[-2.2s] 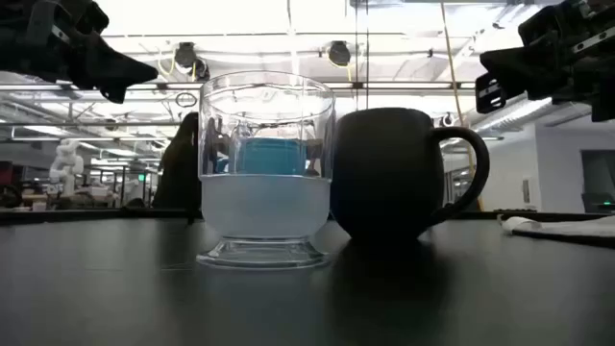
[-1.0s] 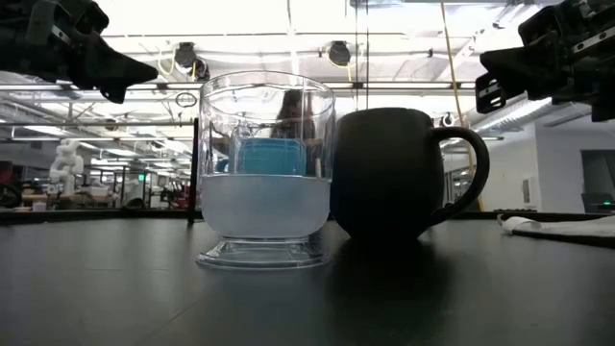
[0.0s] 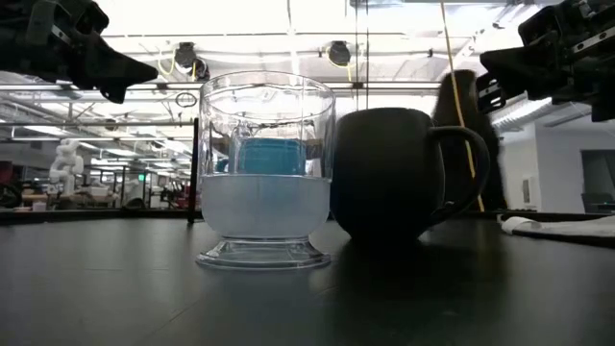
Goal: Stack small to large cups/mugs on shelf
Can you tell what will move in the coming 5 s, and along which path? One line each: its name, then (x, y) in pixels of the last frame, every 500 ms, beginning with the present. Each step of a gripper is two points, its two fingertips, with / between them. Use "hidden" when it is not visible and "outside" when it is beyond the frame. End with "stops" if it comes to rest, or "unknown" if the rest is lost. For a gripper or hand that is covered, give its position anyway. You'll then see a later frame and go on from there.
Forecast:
left gripper: (158, 73)/(155, 70) (158, 73)/(155, 70) (158, 73)/(155, 70) (158, 73)/(155, 70) (159, 67)/(156, 64) (159, 56)/(156, 53) (159, 50)/(156, 47) (156, 17)/(153, 14) outside outside outside

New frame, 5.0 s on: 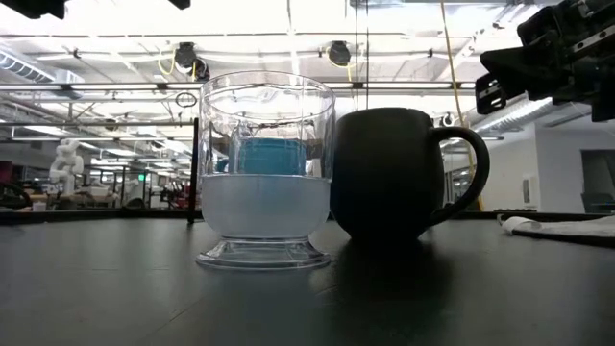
left gripper: outside outside outside outside outside (235, 37)/(240, 29) (235, 41)/(240, 33) (251, 58)/(273, 52) (290, 90)/(304, 83) (305, 119)/(316, 103) (299, 142)/(315, 110)

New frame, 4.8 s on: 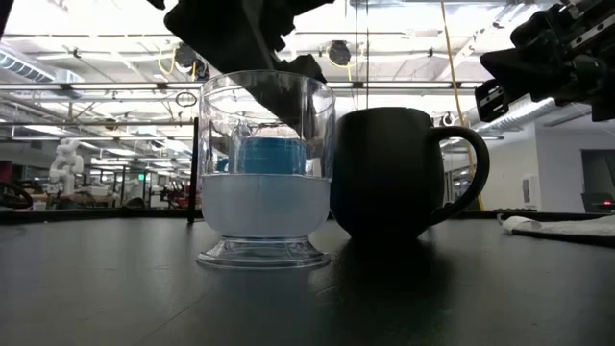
clear footed glass with cloudy liquid: (265, 170) (265, 170) (265, 170) (248, 171) (241, 157) (242, 161) (248, 122) (266, 43) (263, 2) (236, 0) hidden
left gripper: (303, 135)/(317, 111) (293, 153)/(312, 109) (294, 145)/(317, 106) (292, 151)/(317, 106) (287, 150)/(318, 104) (289, 150)/(315, 102) outside outside outside outside outside
right gripper: (480, 58)/(482, 62) (480, 60)/(482, 64) (480, 61)/(482, 65) (480, 61)/(482, 65) (480, 61)/(482, 65) (480, 61)/(482, 65) (480, 63)/(482, 68) (480, 67)/(482, 72) stops

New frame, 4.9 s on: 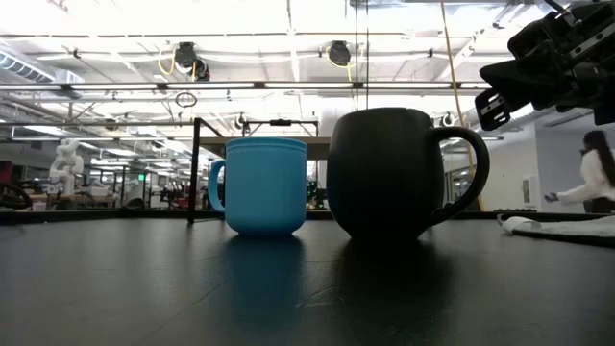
clear footed glass with cloudy liquid: hidden (181, 0) (181, 3) (173, 33) (169, 43) (176, 27) (198, 28) (210, 24) (217, 26) (225, 38) (234, 50)
left gripper: outside outside outside (173, 30)/(167, 34) (170, 34)/(164, 37) (172, 20)/(167, 24) (193, 21)/(188, 25) (206, 18)/(201, 22) (214, 22)/(209, 25) (225, 34)/(221, 35) (235, 46)/(232, 46)

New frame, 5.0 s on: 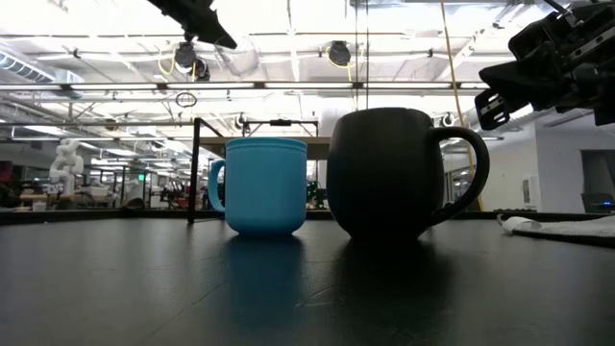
clear footed glass with cloudy liquid: (234, 50) (238, 71) (243, 93) (247, 106) (249, 106) (249, 107) (248, 108) (249, 115) stops
left gripper: (235, 46)/(232, 46) (241, 65)/(237, 64) (246, 84)/(243, 82) (251, 95)/(247, 92) (253, 95)/(249, 92) (254, 97)/(250, 95) (253, 99)/(249, 96) (255, 108)/(251, 105) (256, 112)/(252, 109) stops

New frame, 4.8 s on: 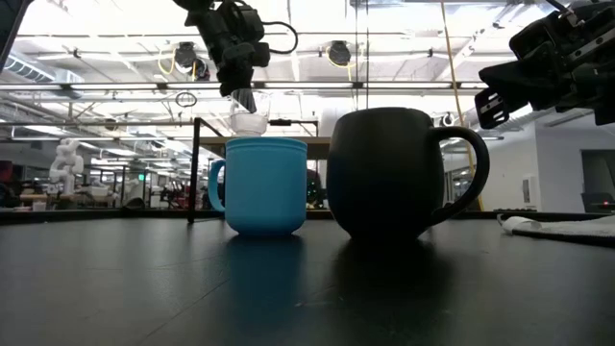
left gripper: (254, 112)/(250, 110) (253, 113)/(249, 110) (252, 114)/(249, 110) (250, 114)/(250, 108) (249, 113)/(250, 106) (239, 81)/(242, 72) (211, 37)/(213, 24) outside outside outside (77, 39)/(77, 11)

